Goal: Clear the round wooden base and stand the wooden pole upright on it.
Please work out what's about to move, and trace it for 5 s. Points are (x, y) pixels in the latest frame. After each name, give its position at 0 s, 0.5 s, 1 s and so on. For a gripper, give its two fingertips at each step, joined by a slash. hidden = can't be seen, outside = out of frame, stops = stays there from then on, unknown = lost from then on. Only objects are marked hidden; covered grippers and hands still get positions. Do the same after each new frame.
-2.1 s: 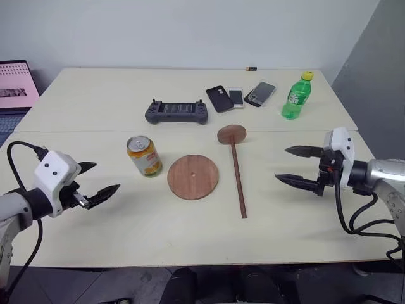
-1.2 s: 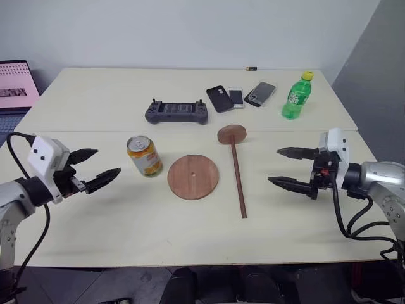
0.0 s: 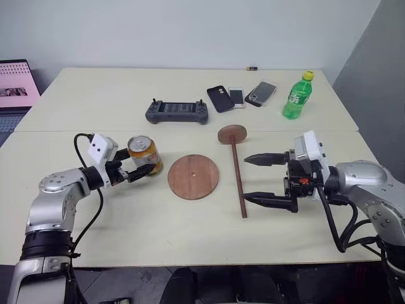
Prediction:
orange drink can: (146, 156) (147, 156) (121, 146) (84, 142) (39, 162) (36, 165) (34, 167) stops
left gripper: (139, 148)/(156, 165) (145, 146)/(162, 161) (120, 138)/(138, 148) (83, 134)/(104, 141) (36, 153)/(59, 156) (34, 163)/(58, 167) (38, 200)/(69, 206) (78, 207)/(102, 223) (135, 180)/(148, 207) (159, 176)/(169, 206) (165, 176)/(174, 207)
right gripper: (244, 160)/(241, 196) (240, 164)/(238, 201) (236, 161)/(235, 197) (231, 156)/(229, 192) (222, 150)/(220, 186) (224, 150)/(222, 187) (233, 152)/(229, 186) (235, 152)/(231, 177) (227, 152)/(224, 159) (222, 151)/(218, 155) (220, 151)/(217, 155)

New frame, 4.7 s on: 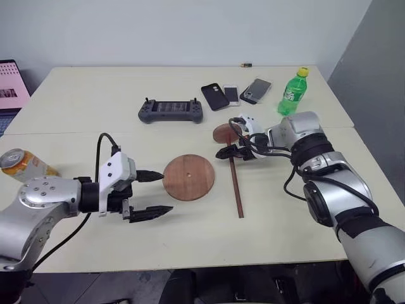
wooden pole with disc top: (232, 160) (228, 157) (216, 127) (192, 91) (179, 109) (176, 121) (175, 124) stops
left gripper: (165, 176)/(173, 207) (166, 176)/(174, 207) (155, 176)/(164, 206) (137, 177)/(150, 205) (140, 180)/(155, 208) (145, 181)/(159, 210) (146, 181)/(159, 209) (146, 180)/(160, 207) (147, 176)/(161, 204) (146, 172)/(161, 199) (144, 167)/(160, 194)
right gripper: (219, 152)/(215, 156) (221, 151)/(218, 154) (210, 125)/(207, 129) (187, 99)/(184, 103) (176, 118)/(171, 123) (173, 126)/(168, 132) (173, 130)/(168, 136) (173, 130)/(168, 136) (175, 131)/(170, 138) (180, 135)/(175, 145) (189, 140)/(181, 157)

